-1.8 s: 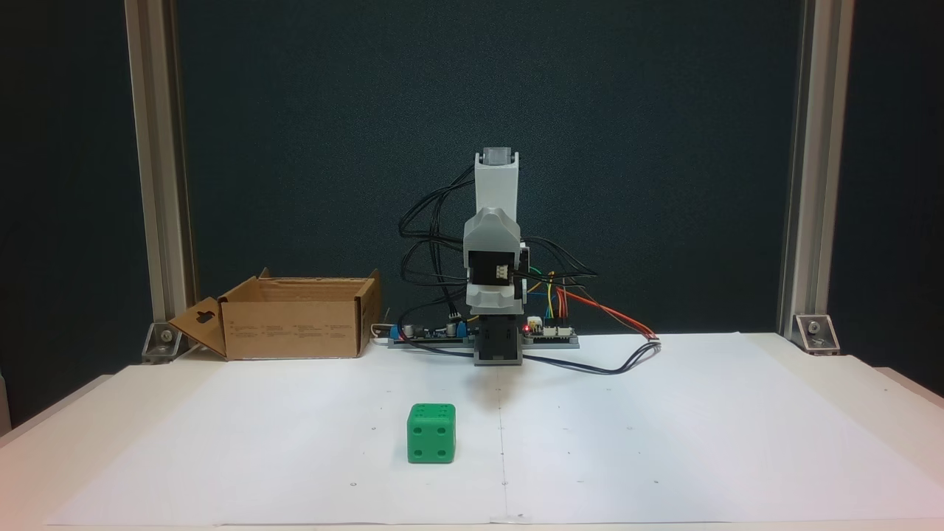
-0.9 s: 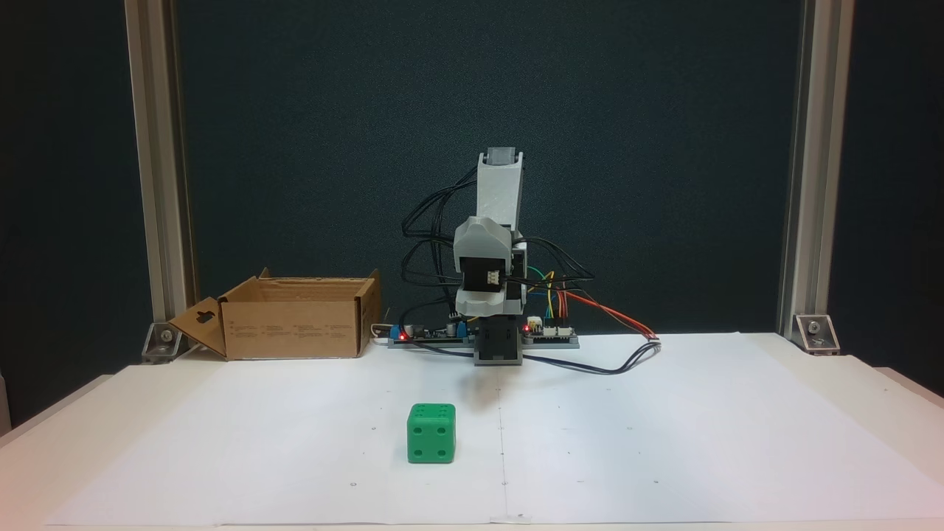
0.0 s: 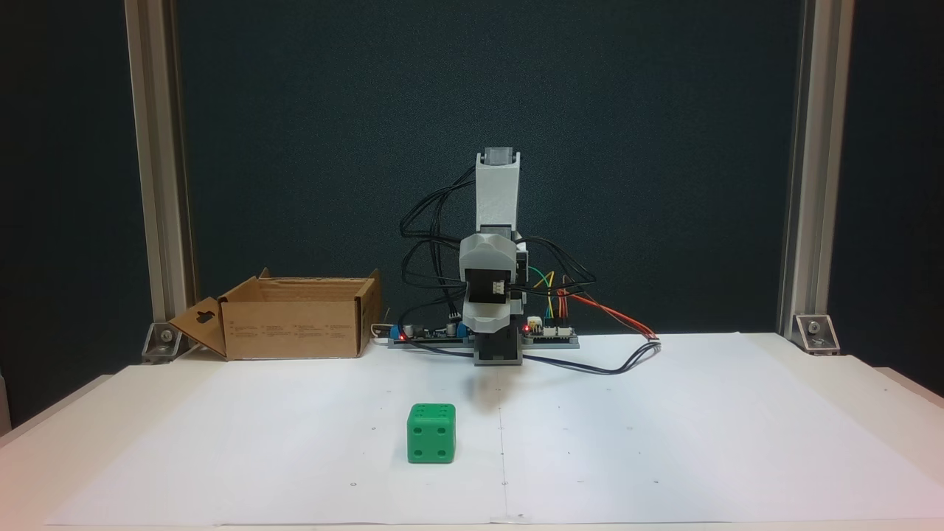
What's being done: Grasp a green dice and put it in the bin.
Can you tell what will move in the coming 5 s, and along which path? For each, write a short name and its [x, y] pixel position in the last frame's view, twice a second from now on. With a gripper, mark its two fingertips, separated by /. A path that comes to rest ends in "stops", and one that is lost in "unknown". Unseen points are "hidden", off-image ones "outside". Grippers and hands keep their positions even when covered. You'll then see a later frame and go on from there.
gripper: [490, 248]/[492, 310] [482, 268]/[486, 326] [461, 296]/[472, 328] [437, 265]/[458, 275] [418, 269]/[437, 274] [418, 289]/[434, 286] [406, 361]/[423, 341] [415, 372]/[430, 349] [424, 384]/[437, 358] [420, 413]/[433, 384] [419, 435]/[433, 403]

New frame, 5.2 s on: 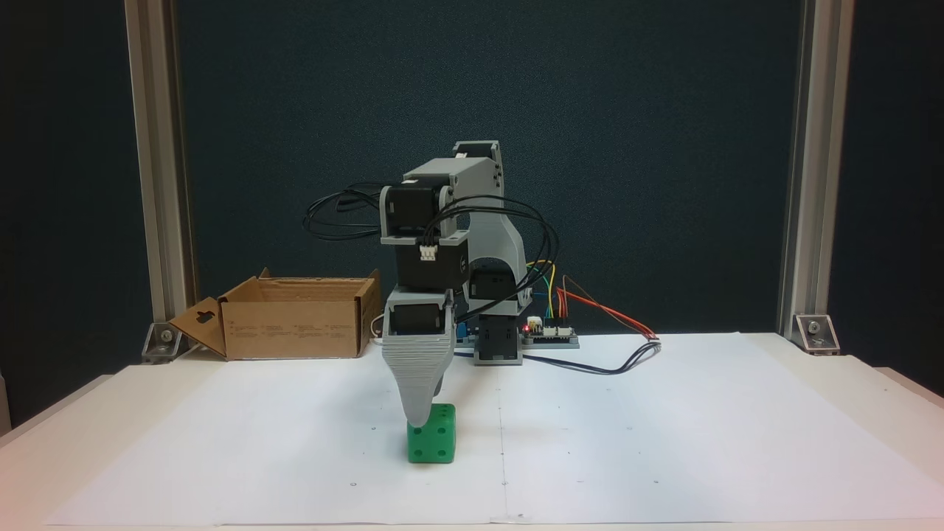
green dice: [431, 434] [431, 434] [431, 434] [431, 434] [431, 434] [431, 434] [431, 434] [431, 434] [434, 432] [434, 413] [423, 327]
gripper: [419, 444]/[432, 410] [416, 473]/[430, 435] [411, 478]/[433, 438] [406, 483]/[430, 445] [415, 484]/[433, 446] [416, 484]/[434, 446] [417, 486]/[434, 448] [419, 489]/[434, 452] [430, 479]/[439, 457] [433, 466]/[440, 447] [427, 365]/[436, 355]

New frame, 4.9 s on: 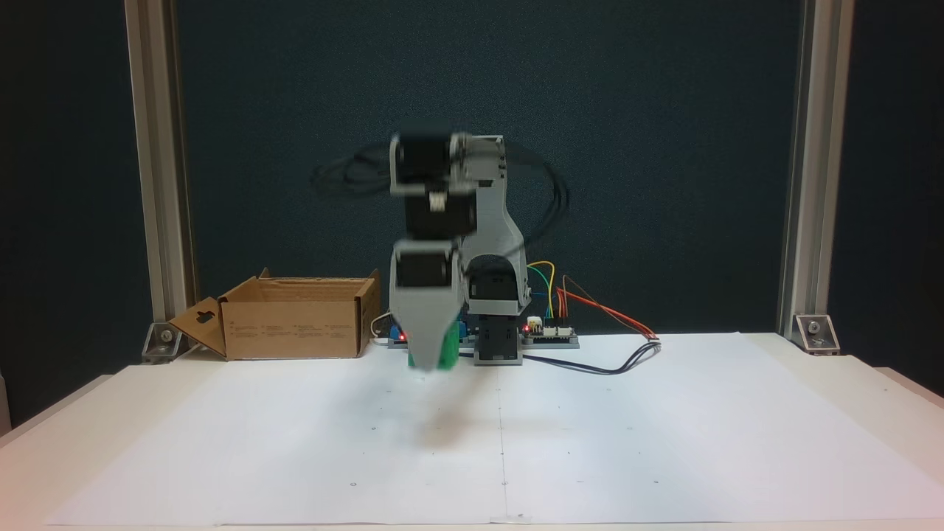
green dice: [434, 341] [381, 270] [299, 245] [299, 264] hidden hidden hidden hidden hidden hidden hidden
gripper: [430, 386]/[438, 374] [347, 295]/[367, 295] [243, 247]/[269, 254] [282, 271]/[304, 274] [277, 285]/[306, 288] [222, 203]/[258, 224] [258, 126]/[304, 182] [487, 179]/[493, 237] [508, 190]/[510, 257] [502, 206]/[505, 274] [493, 200]/[496, 266]

